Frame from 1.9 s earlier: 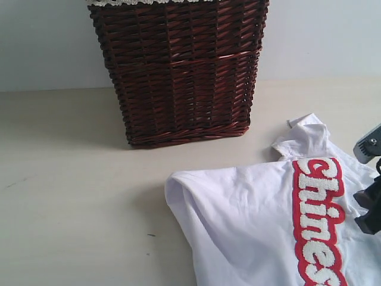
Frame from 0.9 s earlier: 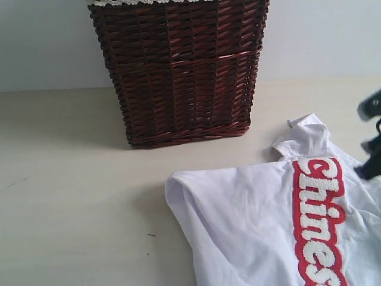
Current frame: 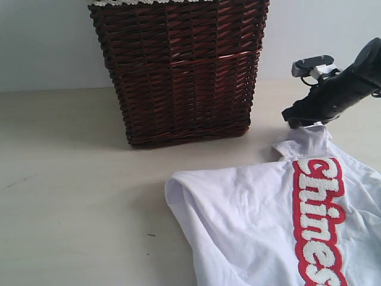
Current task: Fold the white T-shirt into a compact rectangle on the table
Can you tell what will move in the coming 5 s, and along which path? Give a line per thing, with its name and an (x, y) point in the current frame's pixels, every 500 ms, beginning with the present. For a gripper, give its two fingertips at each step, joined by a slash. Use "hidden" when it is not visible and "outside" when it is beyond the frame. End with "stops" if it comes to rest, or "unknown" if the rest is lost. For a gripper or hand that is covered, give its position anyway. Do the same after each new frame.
white T-shirt with red lettering: (292, 218) (293, 217) (297, 215) (300, 213) stops
robot's right gripper: (288, 124)/(306, 121) (302, 127)/(303, 127) (303, 113)/(310, 111) (299, 96)/(324, 88) (285, 117)/(296, 108) (283, 129)/(283, 129) (282, 133)/(282, 133) (263, 135)/(263, 135) (309, 96)/(309, 96) (309, 113)/(309, 113) (325, 101)/(326, 101)

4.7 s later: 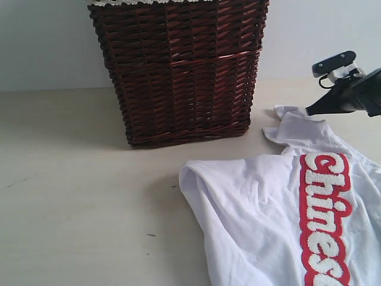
white T-shirt with red lettering: (298, 212) (298, 212) (298, 212) (298, 212) (298, 212) (301, 215) (305, 219) (307, 222) (307, 222) (307, 220) (308, 217)
robot's right gripper: (331, 101)/(332, 101) (297, 115)/(298, 115) (283, 120)/(299, 111) (277, 112)/(289, 104) (281, 137)/(287, 129) (314, 122)/(314, 121) (356, 193)/(362, 174) (336, 93)/(353, 66) (324, 150)/(335, 130) (335, 106)/(336, 106) (344, 107)/(368, 95)

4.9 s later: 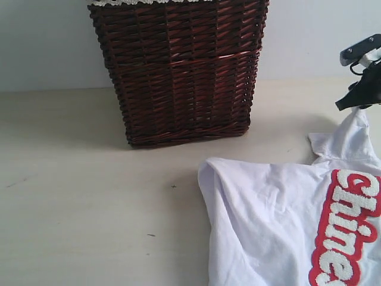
white T-shirt with red lettering: (308, 217) (308, 217) (308, 217) (318, 205) (326, 194) stops
robot's left gripper: outside outside outside outside outside outside outside outside outside outside (11, 223)/(11, 223)
robot's right gripper: (349, 101)/(364, 94) (338, 183)/(339, 183) (355, 200)/(355, 200) (360, 168)/(360, 168) outside outside outside outside stops

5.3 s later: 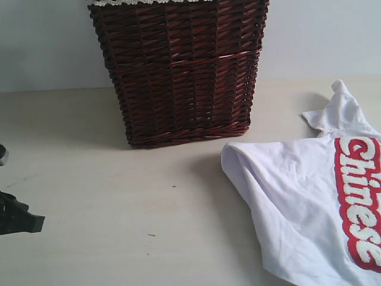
robot's left gripper: (25, 211)/(25, 211) (39, 217)/(40, 217) (40, 216)/(40, 216) (42, 213)/(42, 213) (49, 203)/(49, 203) (49, 203)/(49, 203) (49, 203)/(49, 203) (98, 205)/(98, 205) (152, 200)/(152, 200) (164, 195)/(165, 195) (213, 185)/(213, 185)
robot's right gripper: outside outside outside outside outside outside outside outside (380, 169)/(380, 169) (357, 188)/(370, 185) (355, 210)/(356, 210)

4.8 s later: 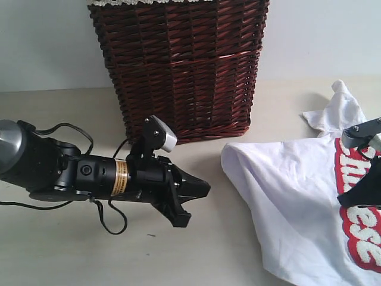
white T-shirt with red lettering: (326, 194) (330, 190) (335, 188) (335, 188) (335, 188) (332, 189) (333, 183) (339, 178) stops
robot's left gripper: (207, 190)/(208, 190) (213, 185)/(213, 185) (217, 170)/(217, 170) (256, 169)/(259, 172) (240, 161)/(252, 175) (212, 143)/(224, 152) (209, 149)/(220, 159) (251, 177)/(263, 192) (268, 177)/(284, 191) (246, 170)/(279, 182) (272, 167)/(293, 174)
robot's right gripper: (356, 202)/(356, 202) (364, 205)/(364, 205) (375, 161)/(376, 160) (309, 192)/(318, 186) (287, 216)/(310, 203) (287, 221)/(289, 220) (293, 175)/(296, 175) (346, 172)/(355, 170) (341, 174)/(370, 168) (337, 173)/(375, 168) (339, 90)/(380, 88)

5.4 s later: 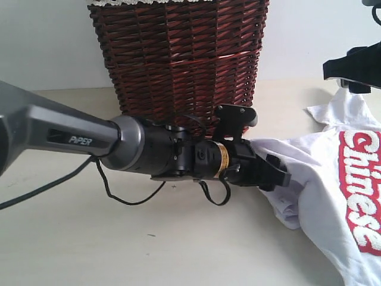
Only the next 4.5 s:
white T-shirt with red lettering: (342, 178) (343, 178) (344, 177) (346, 177) (339, 178) (322, 187) (313, 202) (298, 194) (283, 186) (283, 186)
robot's left gripper: (255, 165)/(287, 175) (250, 175)/(293, 183) (306, 210)/(308, 211) (334, 144)/(335, 145) (345, 101)/(347, 102) (275, 106)/(275, 107) (249, 171)/(250, 172) (190, 92)/(191, 93) (186, 84)/(187, 85) (186, 84)/(187, 85)
robot's right gripper: (343, 80)/outside (344, 80)/outside (343, 77)/outside (344, 76)/outside (348, 83)/outside (349, 84)/outside (345, 92)/outside outside outside outside

